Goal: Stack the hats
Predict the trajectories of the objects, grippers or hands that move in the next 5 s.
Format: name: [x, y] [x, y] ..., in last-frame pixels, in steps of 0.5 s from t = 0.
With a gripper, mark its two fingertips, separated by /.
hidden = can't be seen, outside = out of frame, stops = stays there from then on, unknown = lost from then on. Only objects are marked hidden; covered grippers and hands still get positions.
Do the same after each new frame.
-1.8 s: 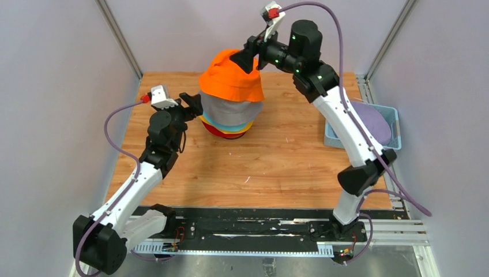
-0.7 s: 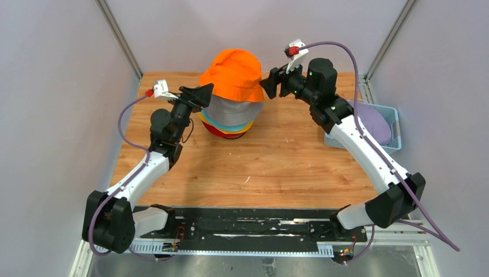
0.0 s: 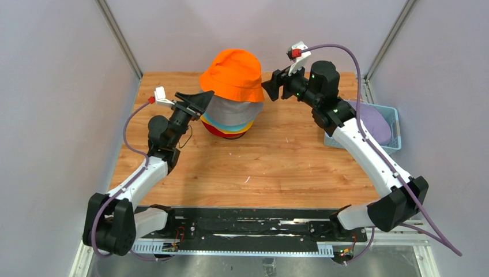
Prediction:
orange bucket hat: [233, 77] [233, 77] [231, 80] [227, 89] [225, 91] [225, 85] [223, 82] stops
robot's left gripper: [207, 96]/[212, 90] [212, 91]/[215, 87] [212, 92]/[212, 92] [209, 112]/[209, 112] [201, 104]/[201, 104] [201, 87]/[201, 87] [201, 83]/[201, 83] stops
robot's right gripper: [263, 83]/[277, 75] [266, 81]/[281, 73] [266, 82]/[281, 75] [264, 90]/[278, 83] [265, 91]/[278, 85] [260, 94]/[272, 88] [254, 92]/[263, 89] [247, 93]/[251, 93] [247, 94]/[250, 94] [247, 96]/[249, 98] [246, 92]/[247, 94]

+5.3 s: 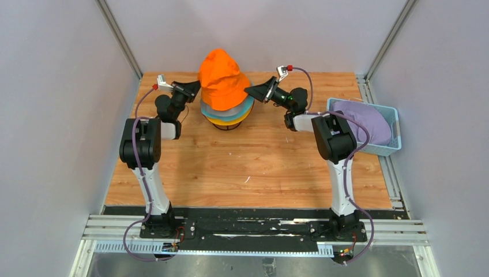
lavender bucket hat: [364, 122] [364, 122] [364, 122] [364, 122] [364, 122] [364, 122] [364, 122] [364, 122] [363, 122] [360, 121] [354, 103]
robot's left gripper: [202, 81]/[202, 81] [203, 82]/[203, 82] [203, 87]/[203, 87] [203, 93]/[203, 92] [202, 97]/[203, 95] [189, 98]/[198, 91] [195, 103]/[216, 101] [199, 107]/[220, 106] [200, 107]/[221, 107] stops
robot's right gripper: [245, 89]/[245, 90] [246, 93]/[246, 93] [246, 97]/[246, 97] [247, 99]/[247, 99] [251, 104]/[252, 106] [278, 81]/[289, 83] [328, 114]/[345, 118] [332, 118]/[347, 123] [335, 125]/[349, 130] [338, 134]/[346, 137] [355, 103]/[355, 103]

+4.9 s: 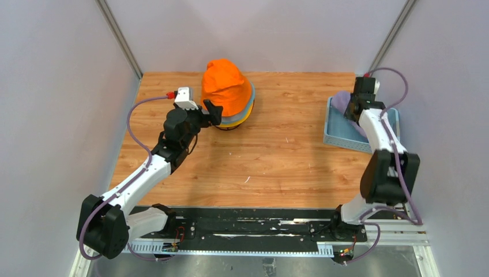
lavender bucket hat: [356, 114] [333, 67] [303, 74] [283, 79] [283, 77] [283, 76] [278, 74] [268, 69] [251, 65] [234, 66] [226, 70]
robot's left gripper: [202, 107]/[221, 106] [210, 99]/[227, 99] [231, 86]/[244, 91] [257, 91]/[267, 97] [268, 91]/[277, 96] [277, 90]/[277, 91] [268, 74]/[268, 75] [254, 65]/[254, 65] [235, 58]/[235, 58] [214, 63]/[214, 63] [202, 68]/[202, 68]
robot's right gripper: [352, 117]/[353, 117] [349, 48]/[350, 48] [303, 62]/[303, 62] [291, 64]/[291, 64] [291, 64]/[291, 64] [294, 64]/[295, 64] [293, 60]/[293, 60] [281, 59]/[282, 59] [264, 52]/[264, 52] [239, 51]/[240, 50] [232, 53]/[240, 49]

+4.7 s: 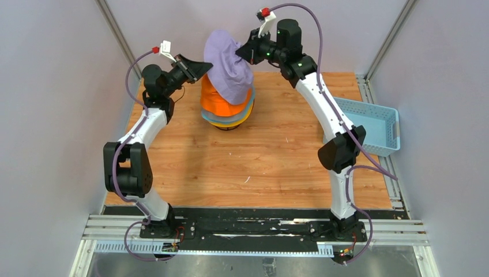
lavender bucket hat: [228, 67] [224, 72] [221, 78] [222, 82] [223, 84] [224, 84] [224, 83] [224, 83] [225, 84] [225, 87] [226, 88]
robot's left gripper: [211, 64]/[211, 64] [199, 69]/[200, 68] [199, 80]/[199, 80] [199, 88]/[199, 87] [202, 95]/[202, 95] [202, 91]/[202, 91] [202, 89]/[202, 89] [202, 89]/[202, 89] [202, 88]/[202, 88] [203, 96]/[203, 96] [204, 92]/[204, 91]
robot's right gripper: [237, 52]/[237, 52] [232, 57]/[242, 52] [249, 62]/[260, 58] [255, 76]/[264, 74] [254, 79]/[258, 79] [251, 84]/[254, 85] [248, 80]/[249, 82] [247, 78]/[247, 78] [251, 84]/[251, 85] [252, 86]/[252, 86] [253, 90]/[253, 90]

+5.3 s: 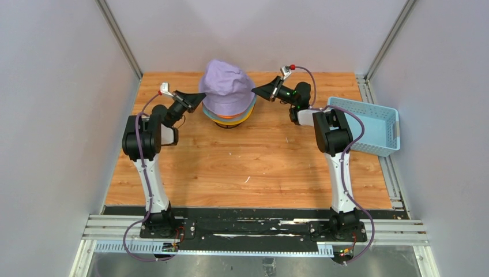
robot's left gripper: [206, 94]/[206, 94] [207, 95]/[207, 95] [207, 85]/[207, 85] [208, 84]/[209, 81] [191, 88]/[195, 83] [200, 106]/[205, 103] [200, 108]/[206, 104] [199, 105]/[205, 102] [190, 97]/[196, 94] [190, 99]/[196, 95] [191, 104]/[197, 101]
robot's right gripper: [253, 90]/[253, 90] [253, 92]/[253, 92] [255, 104]/[255, 104] [255, 105]/[256, 106] [259, 79]/[266, 79] [256, 80]/[263, 80] [255, 92]/[262, 92] [250, 101]/[256, 99] [240, 120]/[246, 116] [271, 106]/[279, 104] [258, 86]/[262, 87]

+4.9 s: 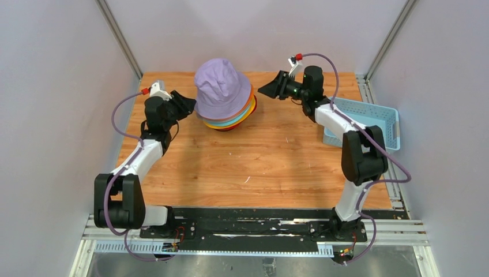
robot's left gripper: [189, 103]/[195, 100] [194, 106]/[200, 103] [194, 106]/[200, 103] [194, 106]/[200, 103] [194, 106]/[200, 103] [194, 107]/[201, 104] stops
robot's right gripper: [259, 90]/[263, 90] [254, 84]/[257, 86] [250, 84]/[251, 86] [249, 87]/[250, 89] [249, 87]/[250, 89] [245, 90]/[246, 92] [244, 85]/[243, 86] [244, 89]/[244, 89] [245, 91]/[245, 92] [247, 94]/[247, 94] [247, 97]/[247, 98]

